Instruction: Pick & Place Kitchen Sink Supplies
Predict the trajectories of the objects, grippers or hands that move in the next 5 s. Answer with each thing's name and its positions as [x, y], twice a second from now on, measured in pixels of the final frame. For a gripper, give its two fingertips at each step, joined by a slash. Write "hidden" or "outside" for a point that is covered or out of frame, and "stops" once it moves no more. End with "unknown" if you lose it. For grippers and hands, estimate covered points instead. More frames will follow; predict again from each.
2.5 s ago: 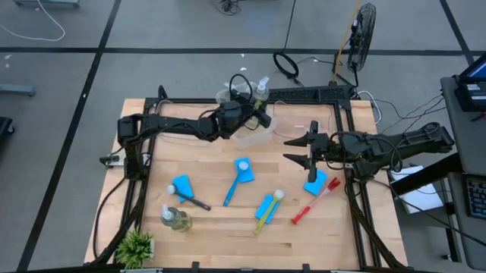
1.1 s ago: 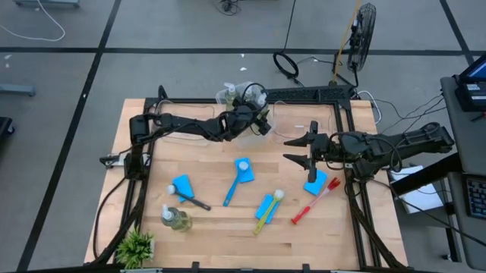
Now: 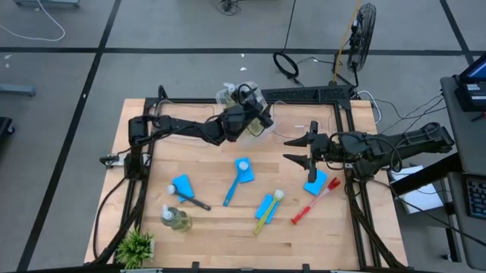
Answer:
robot's left gripper: [258, 87]/[272, 100] [248, 82]/[264, 97] [198, 106]/[219, 118] [186, 147]/[202, 165] [183, 186]/[193, 208] [184, 227]/[188, 250] [196, 263]/outside [197, 230]/[196, 256] [169, 202]/[168, 220] [157, 206]/[155, 225] [161, 210]/[164, 230]

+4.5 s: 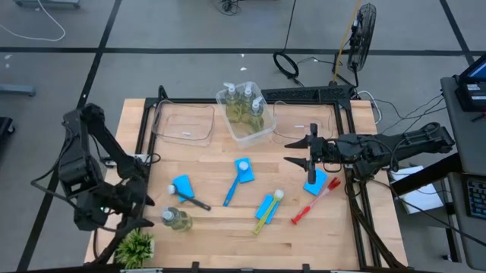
soap pump bottle: [177, 219] [177, 219] [177, 219] [177, 219] [177, 219] [177, 219] [177, 219] [177, 218] [176, 217] [176, 215] [193, 200]
robot's left gripper: [157, 206]/[155, 225] [161, 210]/[164, 230] [159, 203]/[163, 223] [163, 202]/[168, 222] [169, 199]/[176, 218] [169, 197]/[177, 215] [169, 197]/[177, 215] [171, 195]/[179, 213] [175, 196]/[181, 210] [178, 200]/[181, 206] [184, 186]/[188, 192]

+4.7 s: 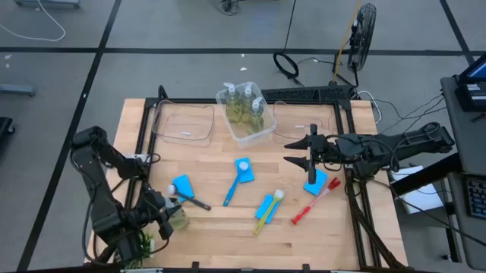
soap pump bottle: [175, 215] [204, 191] [233, 167] [250, 155] [254, 153] [254, 147] [253, 139] [246, 124] [241, 113] [240, 115] [241, 117]
robot's left gripper: [179, 198]/[182, 203] [193, 174]/[196, 180] [235, 147]/[238, 154] [257, 135]/[259, 141] [260, 132]/[263, 139] [260, 130]/[262, 136] [241, 106]/[251, 122] [194, 96]/[211, 117] [175, 98]/[193, 116] [173, 109]/[190, 125] [176, 109]/[191, 127]
robot's right gripper: [284, 157]/[285, 148] [281, 167]/[280, 157] [264, 173]/[263, 159] [260, 157]/[260, 137] [248, 162]/[248, 142] [247, 154]/[247, 143] [246, 140]/[249, 130] [238, 113]/[244, 104] [229, 106]/[238, 99] [232, 109]/[241, 103] [233, 111]/[244, 106]

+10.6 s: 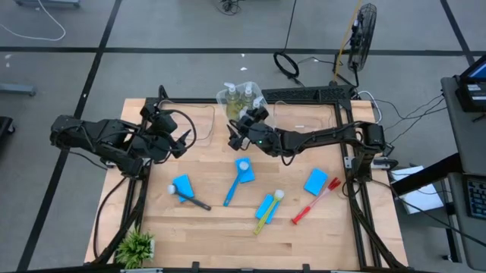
robot's left gripper: [176, 110]/[191, 129] [177, 111]/[192, 130] [177, 111]/[192, 130] [177, 112]/[192, 131] [189, 128]/[201, 146] [203, 147]/[216, 163] [204, 159]/[218, 174] stops
robot's right gripper: [228, 123]/[241, 108] [232, 118]/[246, 102] [234, 127]/[246, 109] [245, 137]/[256, 115] [281, 146]/[290, 125] [307, 164]/[309, 142] [309, 173]/[310, 153] [298, 174]/[296, 157] [313, 165]/[303, 153] [318, 165]/[306, 153] [294, 177]/[292, 161]

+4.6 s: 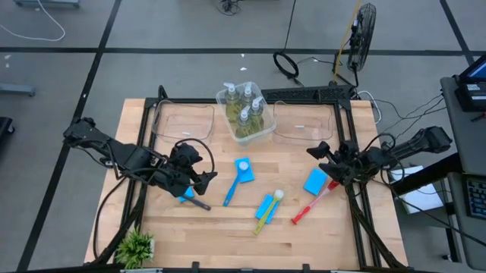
red dish brush: [316, 200] [316, 200] [316, 200] [316, 200] [316, 200] [316, 200] [316, 200] [316, 200] [315, 200] [313, 198] [308, 193]
blue sponge: [315, 181] [315, 181] [315, 181] [315, 181] [315, 181] [315, 181] [315, 181] [315, 181] [315, 181] [309, 181] [297, 181]
robot's left gripper: [204, 158]/[218, 173] [204, 158]/[217, 173] [205, 156]/[217, 173] [191, 145]/[205, 162] stops
robot's right gripper: [316, 166]/[306, 152] [292, 178]/[291, 162] [282, 188]/[282, 171] [271, 194]/[274, 176] [303, 209]/[317, 200] [307, 203]/[326, 201] [308, 202]/[328, 204] [304, 203]/[323, 205] [300, 204]/[318, 207] [301, 208]/[312, 211] [303, 209]/[307, 210]

